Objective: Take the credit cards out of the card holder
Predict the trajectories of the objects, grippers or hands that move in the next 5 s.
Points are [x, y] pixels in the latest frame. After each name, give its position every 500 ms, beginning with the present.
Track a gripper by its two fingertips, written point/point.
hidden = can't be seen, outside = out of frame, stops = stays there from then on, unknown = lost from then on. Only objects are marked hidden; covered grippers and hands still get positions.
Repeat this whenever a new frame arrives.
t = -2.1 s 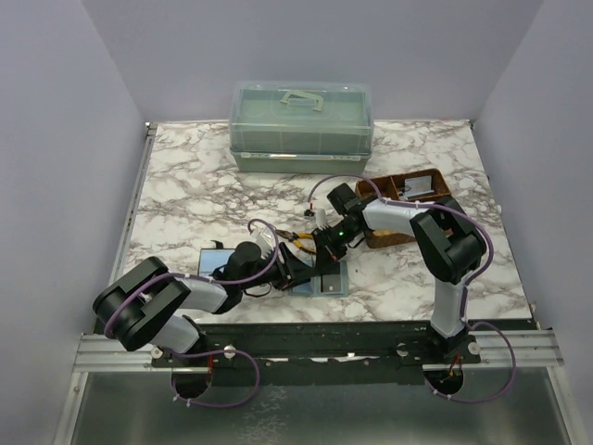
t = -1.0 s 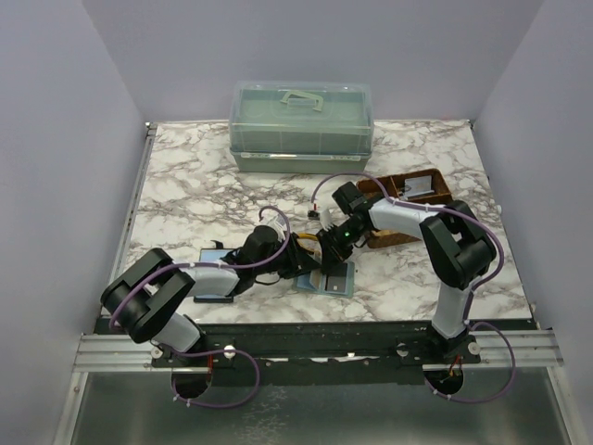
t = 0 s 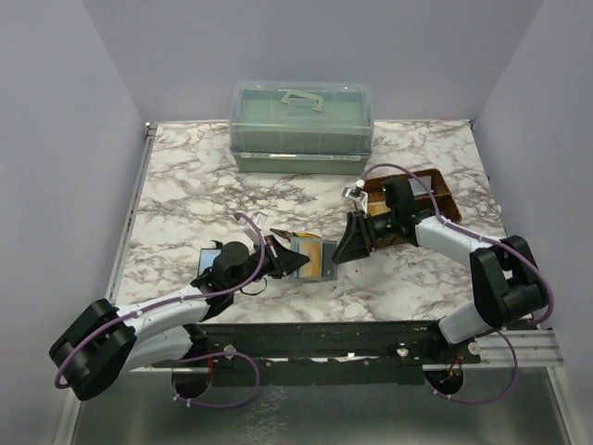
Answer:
light blue card holder: [313, 259] [323, 255] [327, 252] [328, 248] [329, 243] [331, 243] [332, 245] [333, 246] [333, 248] [326, 247] [312, 245]
gold credit card: [309, 259] [318, 256] [323, 253] [326, 249] [330, 244] [332, 244] [333, 246] [334, 247] [334, 248] [335, 246] [335, 243]
robot's left gripper: [308, 257]/[308, 257] [317, 255]/[317, 255] [319, 252]/[319, 252] [324, 248]/[324, 248] [330, 244]/[330, 244] [332, 243]/[333, 243] [315, 245]/[323, 246] [295, 250]/[310, 248] [306, 252]/[318, 251] [319, 252]/[319, 252] [305, 252]/[305, 252]
robot's right gripper: [336, 260]/[333, 257] [336, 261]/[333, 259] [333, 257]/[331, 255] [333, 253]/[332, 252] [339, 248]/[337, 247] [341, 247]/[341, 247] stops

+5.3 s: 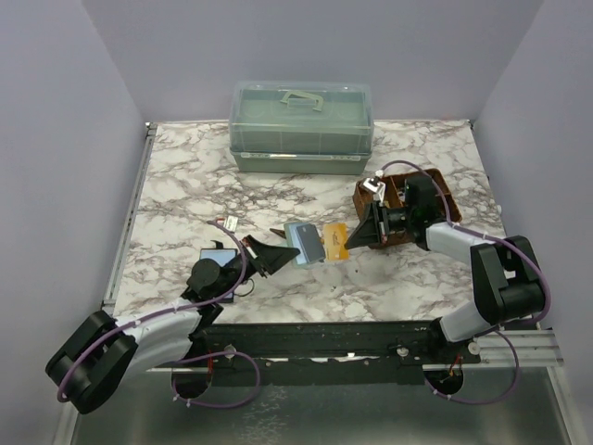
light blue card holder: [304, 244] [303, 257] [306, 260] [309, 263] [313, 262] [316, 263] [319, 264] [323, 265] [323, 270] [320, 276] [317, 277]
gold credit card: [335, 241] [342, 205] [360, 210] [379, 215] stops
black credit card: [311, 243] [309, 257] [312, 260] [315, 263] [320, 263] [323, 265] [327, 266] [333, 266] [334, 270] [330, 274] [326, 275]
robot's left gripper: [299, 249]/[299, 249] [296, 261]/[296, 261] [299, 266]/[299, 266] [301, 266]/[301, 266] [307, 269]/[307, 269] [313, 266]/[313, 266] [311, 265]/[311, 265] [322, 262]/[322, 262] [312, 274]/[312, 274] [306, 277]/[306, 277] [296, 278]/[299, 276]
robot's right gripper: [346, 245]/[346, 245] [352, 209]/[352, 209] [384, 205]/[384, 205] [388, 216]/[392, 212] [367, 204]/[370, 192] [343, 259]/[341, 251] [323, 270]/[328, 263] [321, 268]/[327, 263] [322, 265]/[326, 263] stops

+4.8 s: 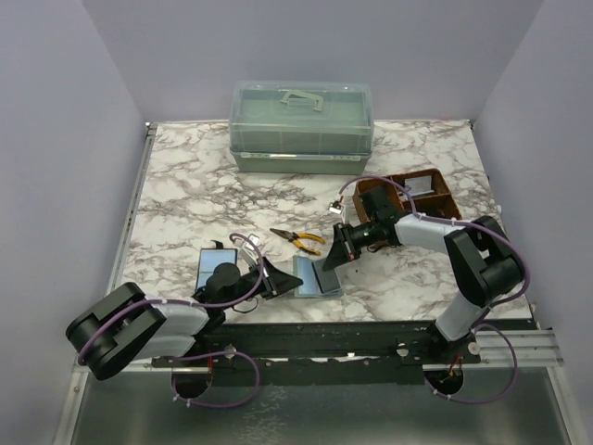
robot's left gripper: [302, 279]/[302, 279] [275, 264]/[282, 259] [291, 270]/[303, 262] [293, 243]/[308, 240] [321, 258]/[335, 254] [310, 271]/[323, 267] [310, 267]/[320, 265] [308, 264]/[321, 262] [309, 261]/[320, 258] [310, 260]/[321, 257] [313, 259]/[321, 256]

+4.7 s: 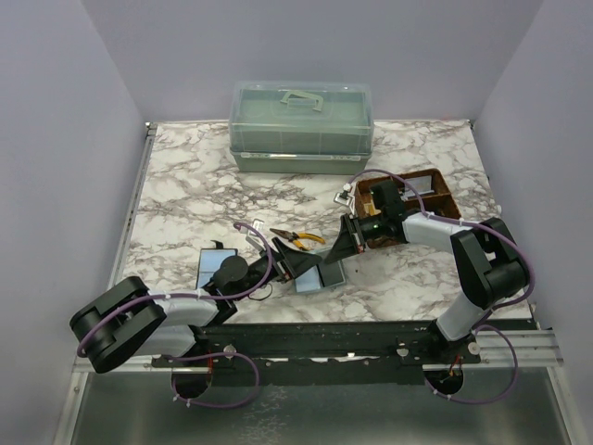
light blue card holder: [320, 273] [320, 273] [321, 273] [321, 273] [321, 273] [317, 270] [317, 268] [322, 268] [314, 268] [308, 267] [308, 267]
black credit card: [331, 271] [331, 271] [330, 271] [329, 271] [328, 271] [321, 270] [310, 268] [301, 268] [296, 272] [293, 274] [300, 269]
robot's left gripper: [311, 259]/[321, 256] [316, 259]/[322, 257] [327, 263]/[327, 262] [326, 263]/[326, 263] [323, 263]/[323, 263] [318, 263]/[318, 263] [310, 264]/[310, 264] [295, 263]/[295, 263] [293, 268]/[293, 268] [287, 271]/[287, 271] [287, 272]/[287, 272]
robot's right gripper: [326, 260]/[326, 260] [326, 260]/[326, 260] [327, 259]/[327, 259] [328, 259]/[327, 259] [330, 261]/[329, 261] [328, 262]/[328, 262] [331, 259]/[331, 259] [328, 255]/[328, 255] [318, 261]/[318, 261] [300, 265]/[302, 265] [293, 256]/[295, 255]

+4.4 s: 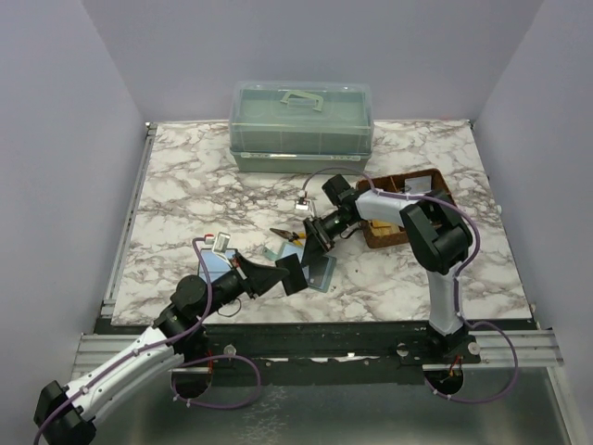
black credit card: [292, 274] [298, 270] [305, 266] [312, 261] [319, 256] [335, 238] [393, 208] [422, 210] [428, 216] stops
robot's left gripper: [288, 270]/[288, 270] [287, 272]/[287, 272] [292, 271]/[292, 271] [310, 257]/[310, 257] [318, 249]/[318, 249] [309, 241]/[320, 252] [275, 246]/[292, 255] [274, 256]/[295, 262] [274, 255]/[293, 261] [275, 256]/[294, 260] [282, 263]/[302, 264]
robot's right gripper: [302, 264]/[304, 264] [290, 256]/[292, 255] [319, 244]/[318, 233] [333, 261]/[325, 245] [329, 256]/[325, 251] [326, 239]/[326, 239] [399, 204]/[399, 204] [442, 203]/[442, 203] [440, 215]/[440, 215] [436, 197]/[439, 189] [381, 211]/[387, 199]

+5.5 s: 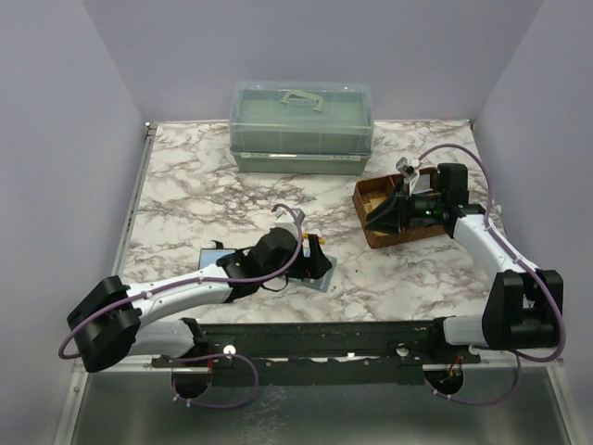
robot's left gripper: [307, 261]/[330, 263] [301, 270]/[323, 272] [302, 268]/[324, 271] [299, 271]/[322, 274] [299, 277]/[319, 279] stops
robot's right gripper: [366, 226]/[367, 217] [360, 233]/[361, 226] [340, 246]/[343, 242] [332, 250]/[336, 247] [324, 255]/[330, 253] [321, 259]/[326, 257] [321, 259]/[327, 257] [318, 262]/[323, 262] [323, 255]/[329, 252] [322, 259]/[329, 256] [320, 262]/[326, 260]

